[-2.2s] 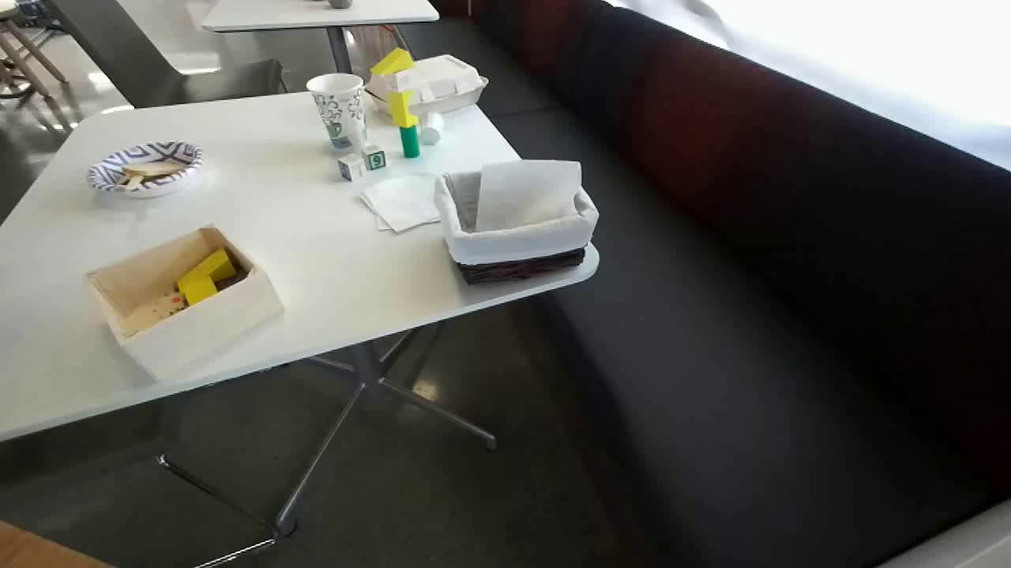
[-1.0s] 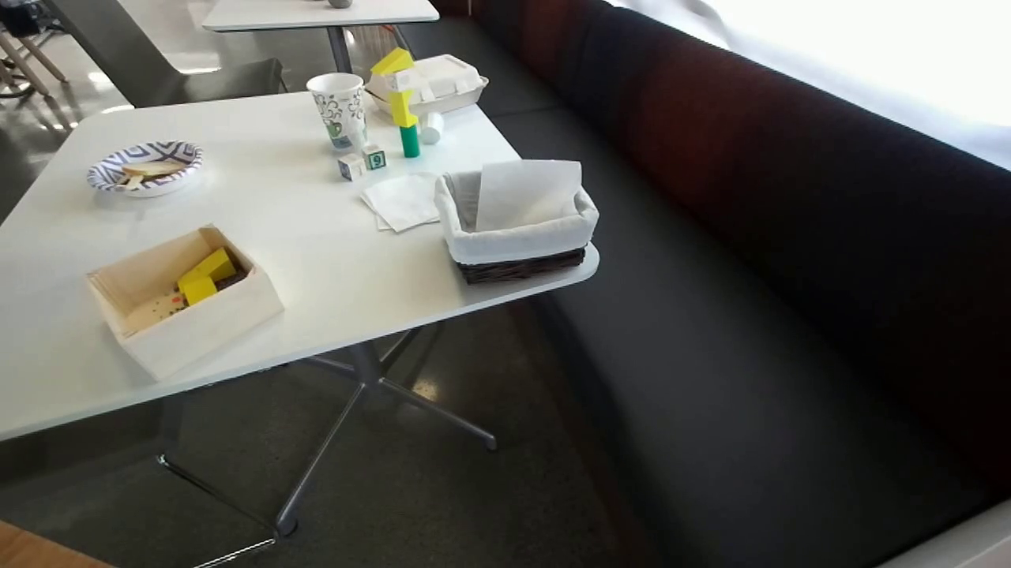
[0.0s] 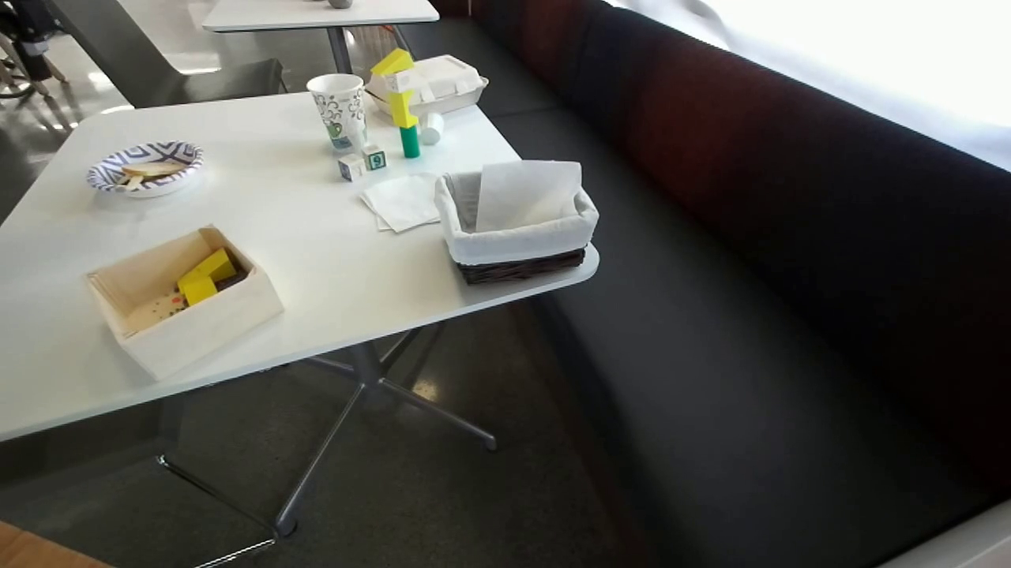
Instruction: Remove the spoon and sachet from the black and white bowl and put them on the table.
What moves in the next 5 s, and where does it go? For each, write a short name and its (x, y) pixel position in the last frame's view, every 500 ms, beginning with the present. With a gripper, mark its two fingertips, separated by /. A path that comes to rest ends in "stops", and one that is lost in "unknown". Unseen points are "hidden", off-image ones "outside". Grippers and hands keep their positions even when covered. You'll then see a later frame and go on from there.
gripper: (39, 79)/outside (107, 103)/(15, 105) (135, 122)/(49, 127) (144, 128)/(60, 132) (181, 118)/(114, 137) (177, 143)/(112, 165) (177, 146)/(114, 169) (172, 153)/(110, 177) stops

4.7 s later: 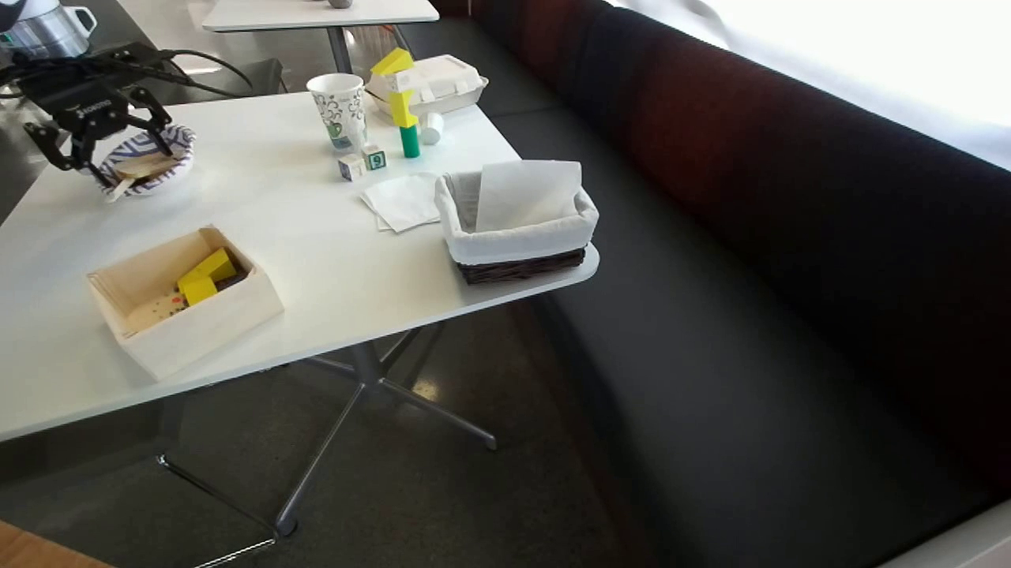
cream plastic spoon: (125, 185) (127, 181) (130, 178) (130, 178) (130, 178) (140, 175) (150, 170) (155, 160) (150, 147) (158, 133) (215, 110)
brown paper sachet: (147, 164) (157, 166) (167, 167) (167, 167) (167, 167) (167, 163) (166, 158) (160, 148) (152, 131) (157, 114) (215, 94)
gripper: (166, 155)/(110, 184) (167, 152)/(112, 181) (172, 143)/(117, 171) (182, 141)/(129, 169) (187, 153)/(133, 180) (191, 164)/(145, 187) (183, 167)/(169, 175) (175, 166)/(163, 172) (163, 132)/(151, 137) (167, 133)/(155, 138) (235, 106)/(224, 111)

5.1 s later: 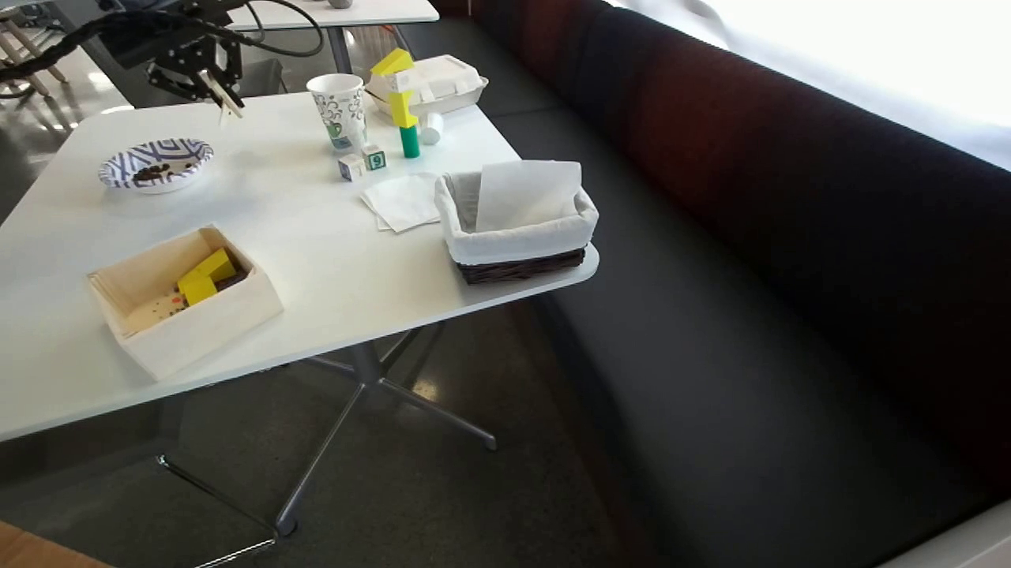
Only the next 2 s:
cream plastic spoon: (223, 107) (261, 138) (284, 167) stops
brown paper sachet: (223, 92) (261, 120) (294, 150) (303, 153) (305, 153)
gripper: (241, 106)/(230, 112) (276, 131)/(266, 137) (297, 136)/(274, 150) (270, 97)/(220, 119) (258, 72)/(205, 91)

